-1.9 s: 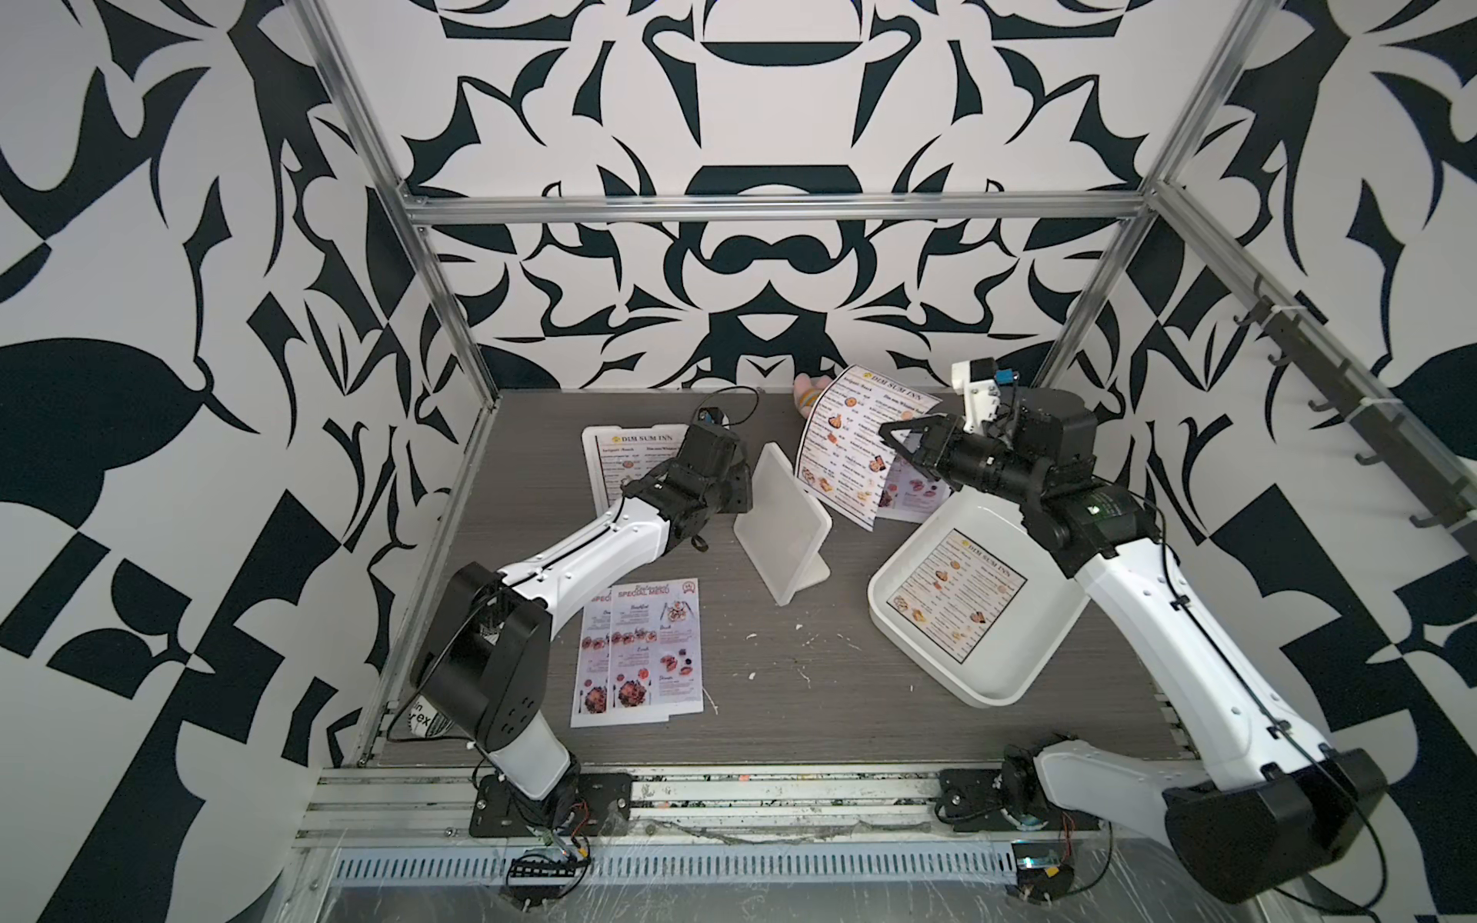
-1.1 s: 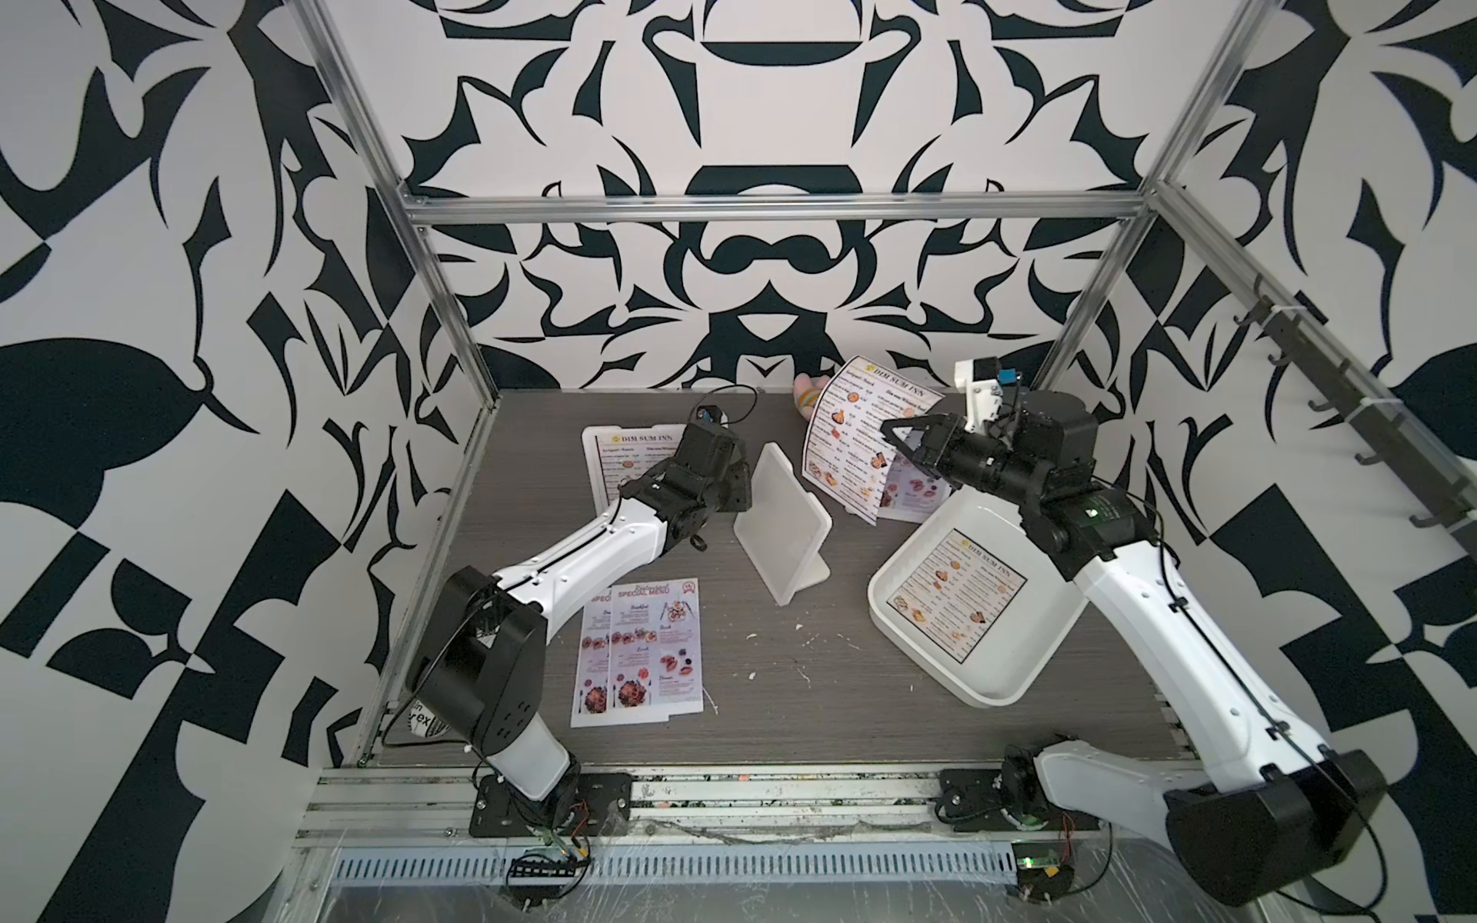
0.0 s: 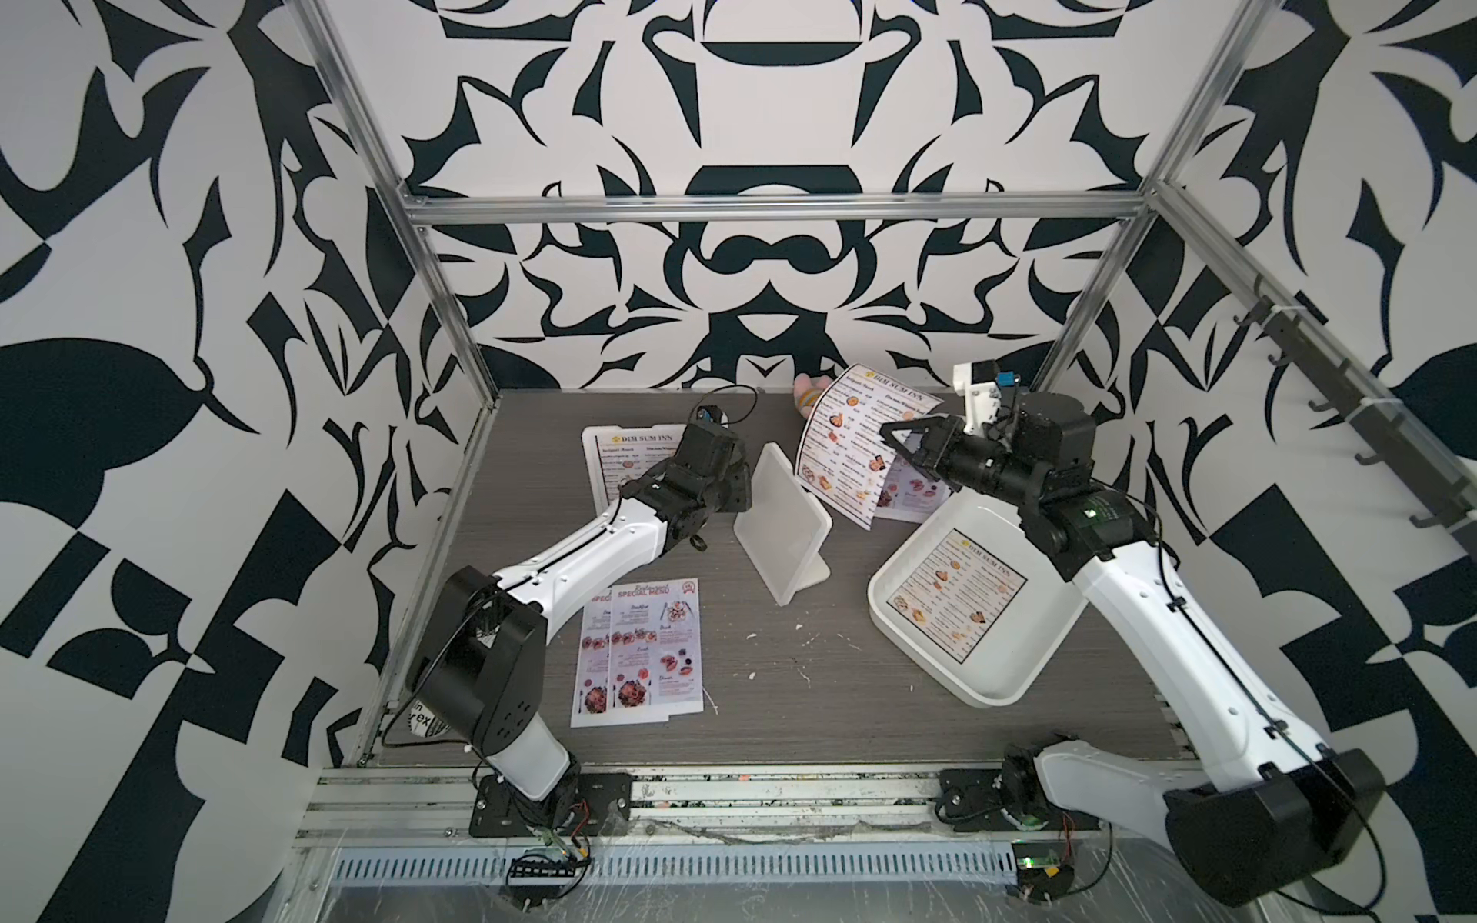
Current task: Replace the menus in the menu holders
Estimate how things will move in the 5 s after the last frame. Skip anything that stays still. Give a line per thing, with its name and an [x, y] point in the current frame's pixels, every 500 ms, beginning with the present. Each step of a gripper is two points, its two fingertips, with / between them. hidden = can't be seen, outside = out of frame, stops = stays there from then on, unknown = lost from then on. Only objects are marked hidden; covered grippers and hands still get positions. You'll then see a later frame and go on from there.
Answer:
dim sum menu sheet: [861, 443] [861, 445] [861, 447] [863, 455] [870, 455] [865, 452] [865, 447] [860, 449] [855, 452] [843, 452] [826, 442]
right gripper: [879, 425]/[882, 432] [879, 427]/[882, 434] [879, 429]/[882, 436] [886, 434]/[889, 441] [895, 432]/[898, 438] [891, 432]/[893, 438] [889, 426]/[891, 433] [884, 425]/[886, 432] [880, 427]/[882, 434] [864, 429]/[867, 436] [843, 425]/[845, 432]

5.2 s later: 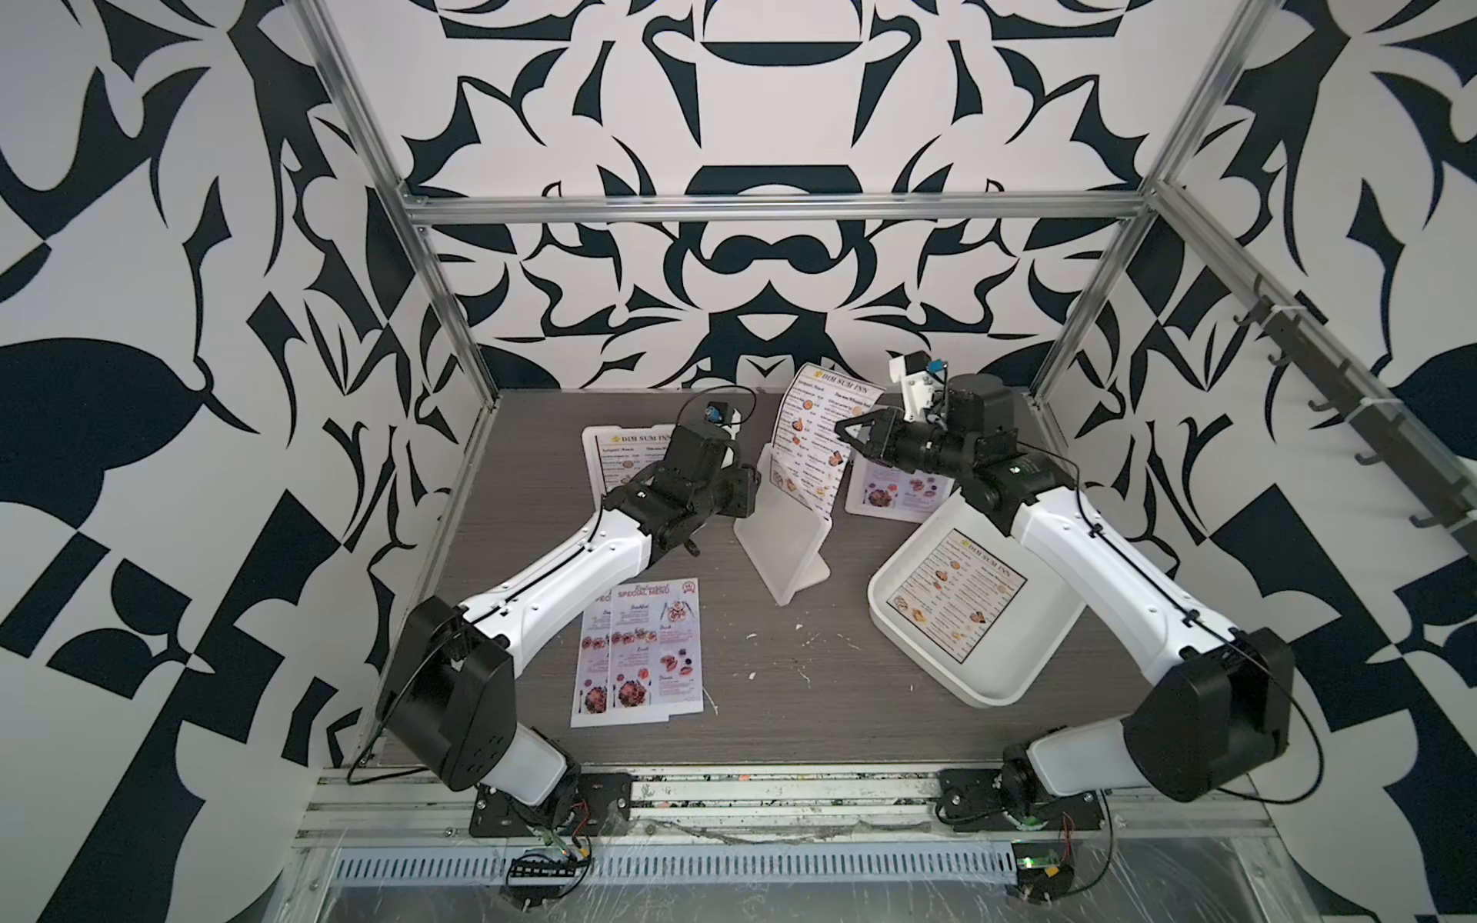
dim sum menu sheet: [819, 436] [808, 432] [812, 435] [817, 438] [822, 441] [820, 441] [812, 452] [808, 466] [799, 481] [793, 492] [790, 501]
left gripper: [757, 487]/[750, 512] [755, 487]/[748, 512] [754, 486]/[747, 512] [753, 485]/[746, 512] [752, 485]/[745, 512] [752, 481]/[745, 508] [752, 474]/[745, 502] [754, 460]/[747, 488] [773, 438]/[768, 468] [792, 422]/[787, 451] [793, 441]/[787, 468]
right gripper: [835, 422]/[838, 429] [826, 425]/[828, 432] [831, 430]/[833, 437] [835, 435]/[838, 442] [840, 441]/[842, 448] [838, 441]/[840, 448] [825, 459]/[827, 466] [823, 479]/[826, 485] stops

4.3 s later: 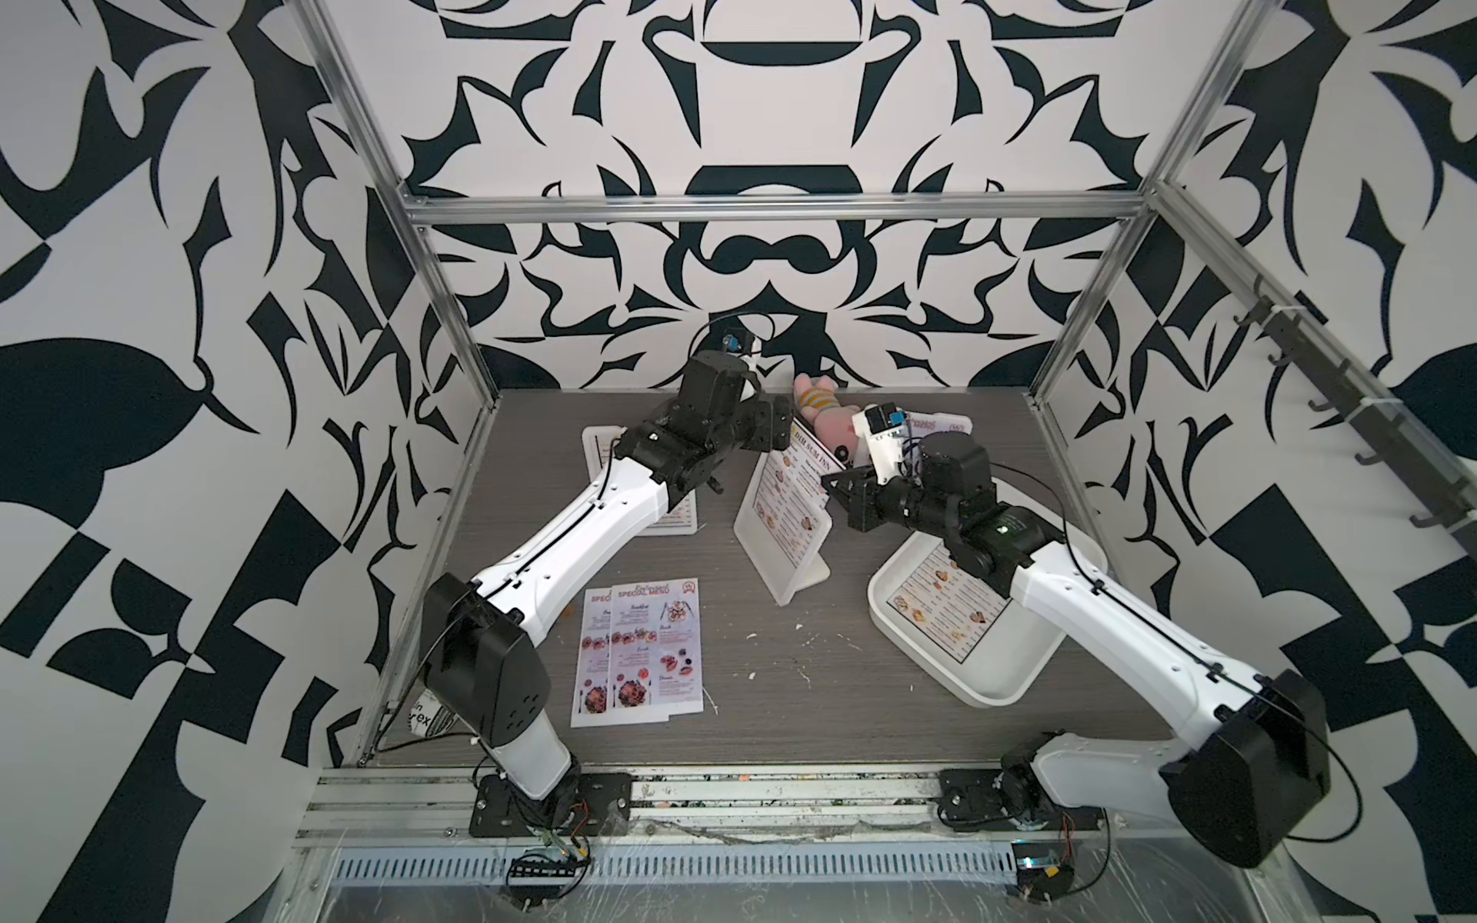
dim sum menu sheet: [794, 489] [791, 498] [788, 507] [787, 513] [785, 518] [782, 521] [782, 521] [782, 521] [782, 521] [781, 521] [772, 511]
left gripper: [792, 415]/[787, 445] [792, 434]/[787, 463] [793, 454]/[787, 480] [778, 478]/[772, 506] [744, 495]/[740, 527] [727, 491]/[722, 523] [725, 483]/[721, 515] stops
right gripper: [822, 475]/[824, 482] [822, 476]/[825, 485] [822, 477]/[826, 488] [815, 470]/[820, 483] [796, 467]/[802, 483] [790, 468]/[803, 494] [812, 528]/[825, 554] [819, 552]/[831, 576] [813, 561]/[825, 585] [796, 563]/[808, 583] [795, 535]/[807, 550]

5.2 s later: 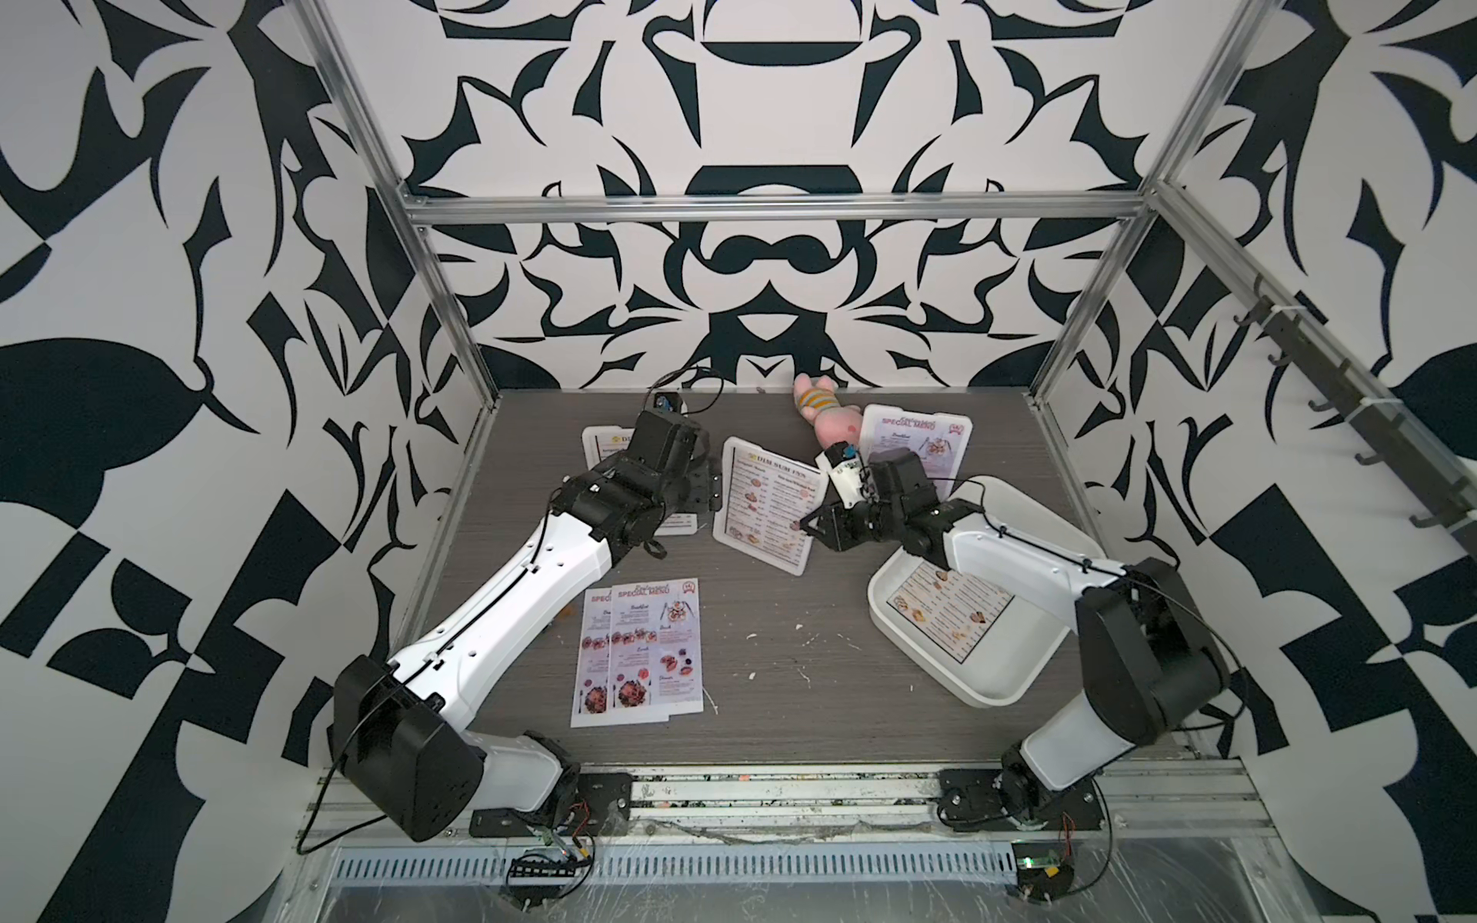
menu holder with pink menu: [907, 464] [907, 464] [907, 464] [907, 464] [906, 464] [902, 465] [897, 467] [890, 469] [876, 481] [856, 504] [850, 521]
left gripper: [722, 478]/[718, 510] [724, 479]/[719, 511] [726, 483]/[721, 516] [745, 483]/[742, 516] [755, 469]/[752, 501] [755, 471]/[752, 505] [754, 472]/[751, 506] [753, 470]/[749, 503] [751, 468]/[747, 502] [747, 468]/[743, 504] [759, 479]/[754, 514]
right gripper: [798, 521]/[810, 535] [787, 497]/[802, 510] [787, 471]/[804, 484] [917, 466]/[928, 487] [936, 468]/[947, 490] [908, 477]/[919, 495] [894, 478]/[906, 493] [902, 466]/[914, 481] [900, 468]/[910, 482] [880, 490]/[889, 510] [863, 507]/[868, 538]

